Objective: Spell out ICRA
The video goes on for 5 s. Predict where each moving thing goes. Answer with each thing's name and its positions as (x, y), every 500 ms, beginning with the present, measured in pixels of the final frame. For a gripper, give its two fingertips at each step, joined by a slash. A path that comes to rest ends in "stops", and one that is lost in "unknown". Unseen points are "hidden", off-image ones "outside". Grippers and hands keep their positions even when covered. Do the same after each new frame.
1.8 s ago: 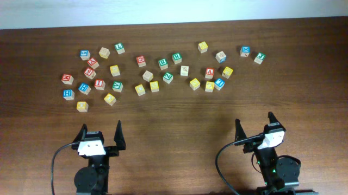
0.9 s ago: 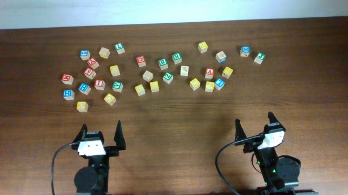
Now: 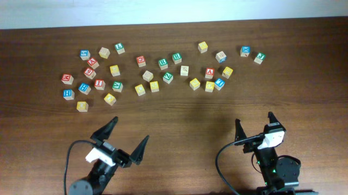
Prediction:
robot's left gripper: (118, 117)/(145, 133) (90, 117)/(130, 137) (101, 73)/(134, 88) (101, 64)/(132, 69) (69, 71)/(99, 64) (69, 80)/(96, 70) (81, 79)/(104, 75) (83, 76)/(101, 73) (93, 82)/(107, 80) (95, 83)/(106, 82) (98, 84)/(106, 84)

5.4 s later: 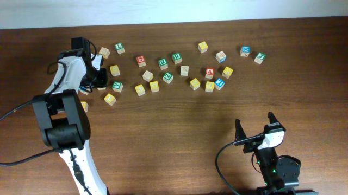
red letter I block: (101, 84) (101, 84) (101, 84) (109, 90) (118, 97) (122, 107) (144, 115) (143, 123) hidden (142, 123) (142, 123)
robot's left gripper: (99, 86)/(105, 85) (98, 85)/(106, 85) (99, 85)/(104, 85) (100, 83)/(105, 82) (119, 98)/(122, 96) (122, 106)/(126, 105) (142, 115)/(146, 115) (140, 126)/(144, 125) (140, 124)/(145, 124) (137, 118)/(149, 118) (92, 88)/(119, 78)

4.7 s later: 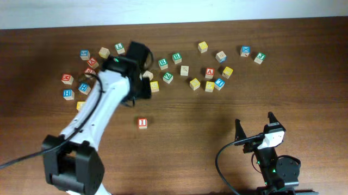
yellow letter C block: hidden (140, 90) (140, 90) (140, 90) (140, 90) (139, 91) (155, 106) (157, 118) (156, 123) stops
robot's left gripper: (132, 98)/(146, 97) (98, 88)/(122, 78) (119, 93)/(145, 87) (125, 95)/(146, 90) (134, 92)/(147, 88) (136, 91)/(142, 89) (145, 97)/(150, 96) (156, 122)/(160, 122) (153, 124)/(158, 124) stops

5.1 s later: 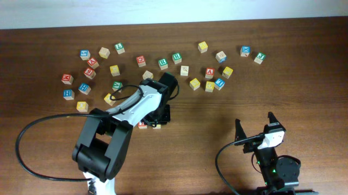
robot's left gripper: (151, 123)/(160, 123) (138, 90)/(155, 88) (100, 93)/(126, 83) (117, 87)/(141, 76) (121, 79)/(147, 72) (82, 92)/(107, 81) (68, 108)/(92, 93) stops
robot's right gripper: (237, 120)/(264, 115) (237, 120)/(264, 115) (237, 120)/(264, 115) (237, 120)/(264, 115) (237, 120)/(264, 115) (237, 120)/(264, 115) (230, 123)/(254, 114) (229, 152)/(241, 123) (225, 90)/(247, 65) (164, 48)/(186, 34) (153, 50)/(173, 44)

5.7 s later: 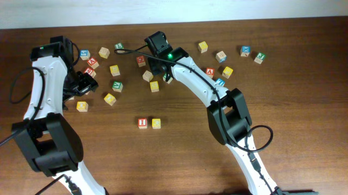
robot's right gripper: (154, 65)/(168, 60) (156, 65)/(166, 62) (161, 64)/(166, 63) (180, 66)/(186, 65) (167, 117)/(172, 116) (166, 117)/(171, 117) (166, 120)/(172, 119) (165, 123)/(171, 122) (165, 119)/(174, 118) (176, 75)/(202, 78) (226, 57)/(252, 64)

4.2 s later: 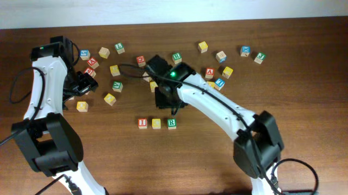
robot's right gripper: (163, 104)/(173, 103) (199, 65)/(226, 71) (231, 57)/(258, 60) (200, 62)/(222, 62) (202, 71)/(212, 71) (205, 72)/(211, 72) (205, 60)/(217, 61) (200, 69)/(214, 69) (202, 72)/(212, 72) (205, 73)/(211, 73) (211, 67)/(215, 67)

